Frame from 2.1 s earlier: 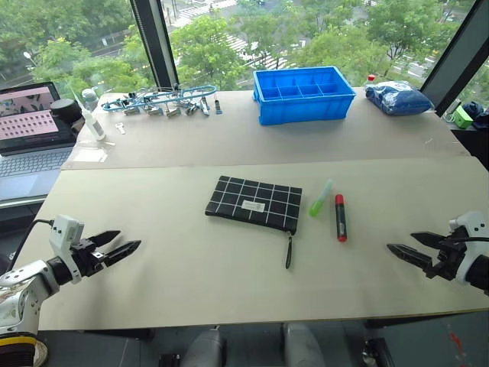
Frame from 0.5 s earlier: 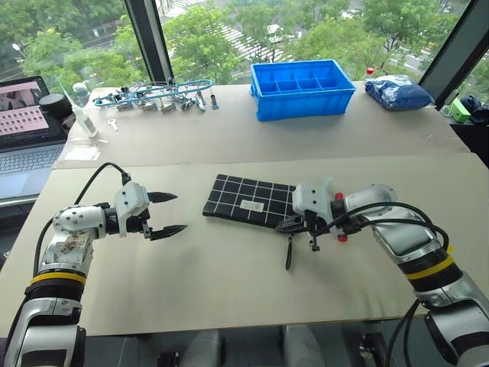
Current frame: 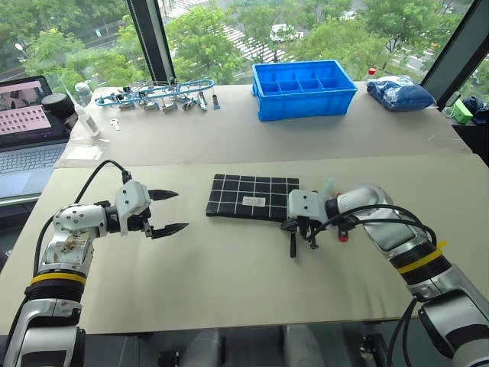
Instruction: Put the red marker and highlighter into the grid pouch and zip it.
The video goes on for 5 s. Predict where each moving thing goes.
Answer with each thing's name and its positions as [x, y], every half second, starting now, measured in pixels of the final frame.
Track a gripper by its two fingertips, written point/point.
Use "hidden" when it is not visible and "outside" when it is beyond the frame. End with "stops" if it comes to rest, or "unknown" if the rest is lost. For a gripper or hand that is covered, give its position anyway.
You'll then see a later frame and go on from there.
black grid pouch: [253, 197] [253, 196] [253, 197] [253, 197] [255, 199] [254, 199] [247, 195] [237, 175] [233, 161] stops
left gripper: [179, 194]/[189, 223] [180, 193]/[191, 222] [192, 193]/[199, 223] [205, 191]/[208, 223] [216, 187]/[218, 217] [225, 193]/[226, 214] [219, 203]/[220, 206] [208, 190]/[209, 193] [209, 175]/[211, 179] [212, 180]/[213, 183] [211, 180]/[213, 184]
right gripper: [282, 223]/[280, 228] [290, 206]/[288, 210] [288, 205]/[286, 211] [287, 205]/[286, 212] [289, 207]/[288, 214] [289, 207]/[288, 215] [292, 186]/[288, 195] [307, 118]/[290, 132] [292, 159]/[276, 175] [281, 152]/[269, 163] [268, 155]/[264, 160]

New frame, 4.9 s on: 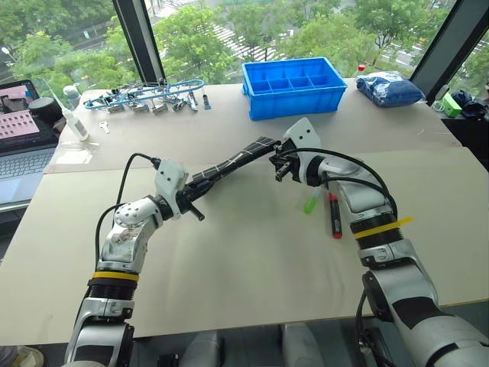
black grid pouch: [233, 164] [229, 163] [232, 162] [236, 165] [236, 158] [240, 164] [245, 171] [245, 177] [244, 180] stops
red and black marker: [335, 215] hidden [335, 215] [336, 215] [340, 216] [341, 217] [344, 218] [346, 205] [350, 145] [322, 159] [308, 164]
left gripper: [212, 180]/[214, 183] [208, 180]/[209, 184] [208, 179]/[210, 183] [208, 179]/[209, 182] [207, 172]/[209, 177] [213, 177]/[215, 181] [218, 181]/[220, 185] [218, 186]/[220, 190] [216, 188]/[218, 193] stops
right gripper: [274, 154]/[270, 158] [246, 162]/[243, 166] [233, 175]/[230, 180] [230, 189]/[226, 195] [307, 166]/[292, 178] [358, 206]/[337, 213] [357, 210]/[338, 214] [348, 202]/[341, 207] [351, 142]/[344, 150] [322, 153]/[321, 164] [306, 158]/[306, 169]

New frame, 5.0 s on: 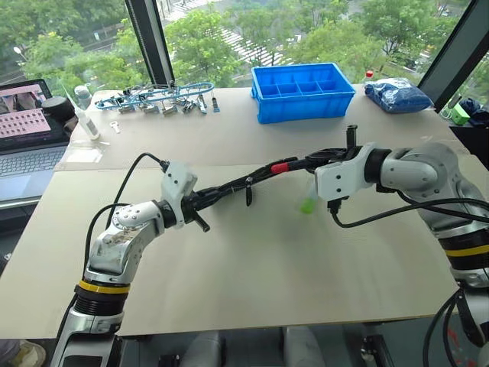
black grid pouch: [246, 181] [250, 184] [247, 186] [245, 177] [242, 175] stops
red and black marker: [308, 164] [267, 181] hidden hidden hidden hidden hidden hidden hidden hidden hidden
green highlighter: [311, 196] hidden [311, 196] [311, 196] [309, 195] [306, 193] [304, 192] [304, 192] [304, 192] [304, 192] [311, 185]
right gripper: [306, 158]/[306, 169] [267, 174]/[267, 184] [251, 179]/[253, 190] [307, 151]/[303, 174] [329, 183]/[311, 193] [315, 189]/[297, 197] [307, 192]/[295, 198] [312, 155]/[306, 159] [310, 154]/[294, 166] [313, 188]/[292, 192] [318, 193]/[300, 196]

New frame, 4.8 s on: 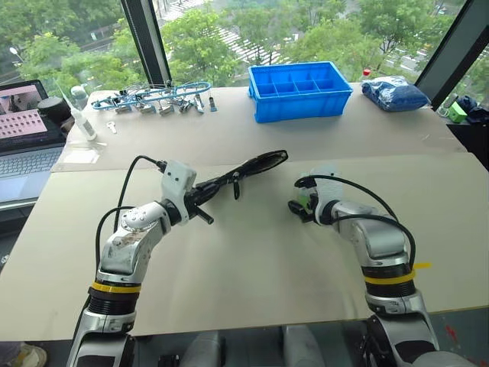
black grid pouch: [241, 172] [238, 172] [239, 171] [241, 171] [243, 174] [244, 174] [245, 174] [248, 175] [253, 177] [258, 180] [262, 179]
green highlighter: [304, 192] [322, 175] [312, 159] [294, 159] [287, 168] [266, 174] hidden hidden hidden hidden hidden
left gripper: [218, 183]/[220, 187] [216, 183]/[218, 188] [216, 183]/[218, 187] [218, 182]/[220, 186] [220, 182]/[223, 186] [221, 182]/[223, 186] [223, 181]/[225, 186] [225, 182]/[228, 187] [229, 184]/[232, 189] [232, 186]/[235, 190] [238, 187]/[241, 191]
right gripper: [311, 200]/[288, 203] [330, 182]/[318, 187] [325, 157]/[318, 170] [309, 150]/[306, 167] [299, 157]/[300, 174] [275, 164]/[278, 180] [287, 140]/[282, 168] [301, 136]/[287, 165] [267, 166]/[258, 182] [245, 187]/[242, 191] [291, 182]/[288, 186]

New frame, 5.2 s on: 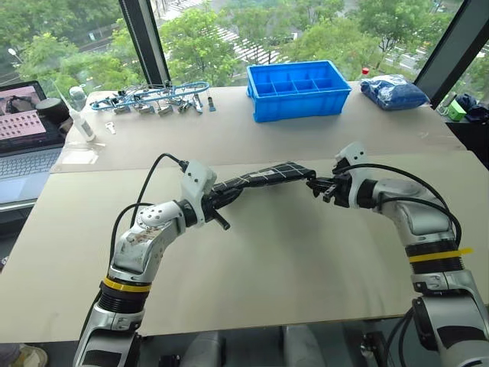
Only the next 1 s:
black grid pouch: [264, 178] [265, 187] [272, 205]
left gripper: [241, 187]/[243, 191] [235, 187]/[237, 191] [246, 209]/[253, 224]
right gripper: [309, 180]/[306, 183] [353, 193]/[341, 199] [372, 205]/[360, 215]

